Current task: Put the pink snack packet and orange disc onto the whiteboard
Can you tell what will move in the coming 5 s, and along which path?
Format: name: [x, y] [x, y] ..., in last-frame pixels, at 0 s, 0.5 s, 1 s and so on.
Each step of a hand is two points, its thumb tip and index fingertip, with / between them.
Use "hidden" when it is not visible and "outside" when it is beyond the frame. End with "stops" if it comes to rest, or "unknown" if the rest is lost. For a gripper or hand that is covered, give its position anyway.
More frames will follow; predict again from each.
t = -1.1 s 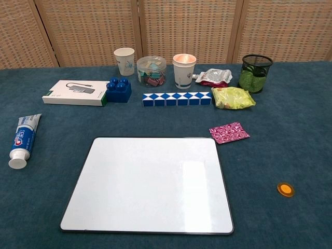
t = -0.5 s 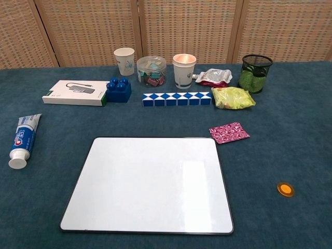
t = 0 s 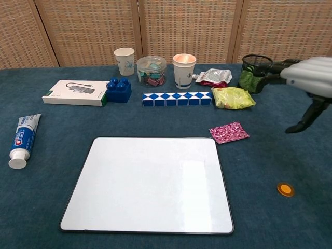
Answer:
pink snack packet: [229, 133] [229, 133] [229, 133] [231, 137] [230, 135] [228, 126] [213, 135] [186, 168] [182, 175] stops
robot hand: [287, 131]/[257, 91] [249, 144]/[224, 113] [247, 147]/[225, 118] [244, 149]/[229, 127] [241, 144]/[231, 125] [237, 134]/[229, 116] [226, 142]/[212, 115] [206, 172]/[179, 126] [244, 167]/[215, 129] [294, 184]/[263, 154] [307, 199]/[277, 172]

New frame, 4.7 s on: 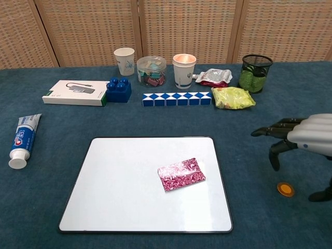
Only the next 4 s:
orange disc: [285, 189] [285, 189] [285, 189] [286, 190] [286, 193] [265, 180] [218, 174] [191, 172] [187, 170]
robot hand: [310, 198]/[276, 169] [305, 199]/[277, 175] [301, 200]/[278, 180] [299, 201]/[280, 183] [295, 202]/[282, 186] [271, 189]/[261, 173] [224, 182]/[216, 167] [197, 179]/[179, 151] [209, 157]/[181, 115]

